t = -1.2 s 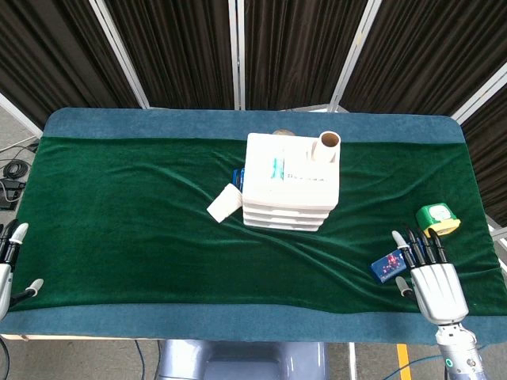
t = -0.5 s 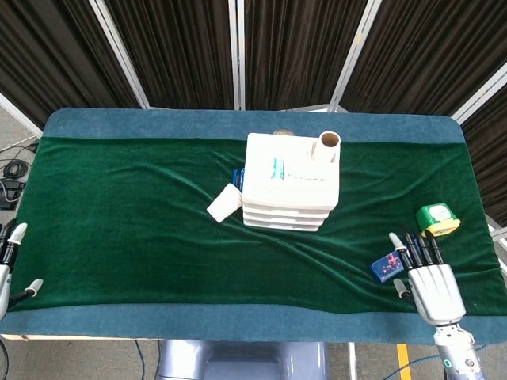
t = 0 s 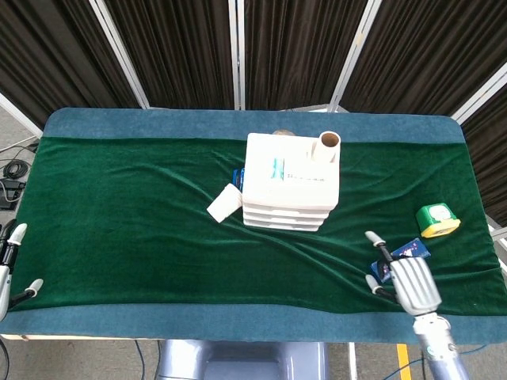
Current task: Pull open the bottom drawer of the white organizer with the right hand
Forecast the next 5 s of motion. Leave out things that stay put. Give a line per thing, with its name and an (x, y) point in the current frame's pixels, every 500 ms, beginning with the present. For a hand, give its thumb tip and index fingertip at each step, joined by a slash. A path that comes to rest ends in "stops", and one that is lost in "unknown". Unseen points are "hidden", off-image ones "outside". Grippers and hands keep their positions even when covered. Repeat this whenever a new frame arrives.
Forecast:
left robot hand: (40, 280)/(25, 225) (40, 280)/(24, 225) (39, 280)/(22, 225) (37, 279)/(17, 223) stops
right robot hand: (368, 276)/(367, 233) (324, 269)/(318, 239) (298, 262)/(293, 233) (284, 256)/(281, 230) (277, 249)/(275, 224) (275, 243)/(274, 219) (275, 240)/(272, 219) (274, 240)/(271, 220) (278, 246)/(268, 231) (282, 250)/(271, 232) (291, 247)/(281, 227)

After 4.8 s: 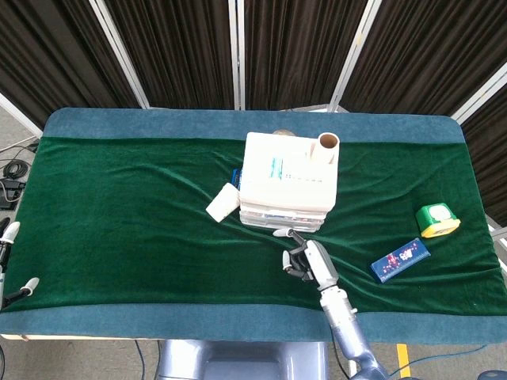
translucent organizer drawer: (284, 200) (284, 200) (284, 200) (284, 200) (284, 200) (284, 200) (284, 200) (284, 201) (283, 203) (283, 212) (283, 222)
right robot hand: (285, 253)/(275, 234) (299, 237)/(289, 217) (300, 238)/(292, 217) (298, 240)/(288, 219) (295, 240)/(286, 219) (294, 240)/(285, 218) (294, 239)/(285, 218) (293, 239)/(284, 218) (292, 240)/(285, 220) (292, 243)/(286, 225) (295, 254)/(288, 236)

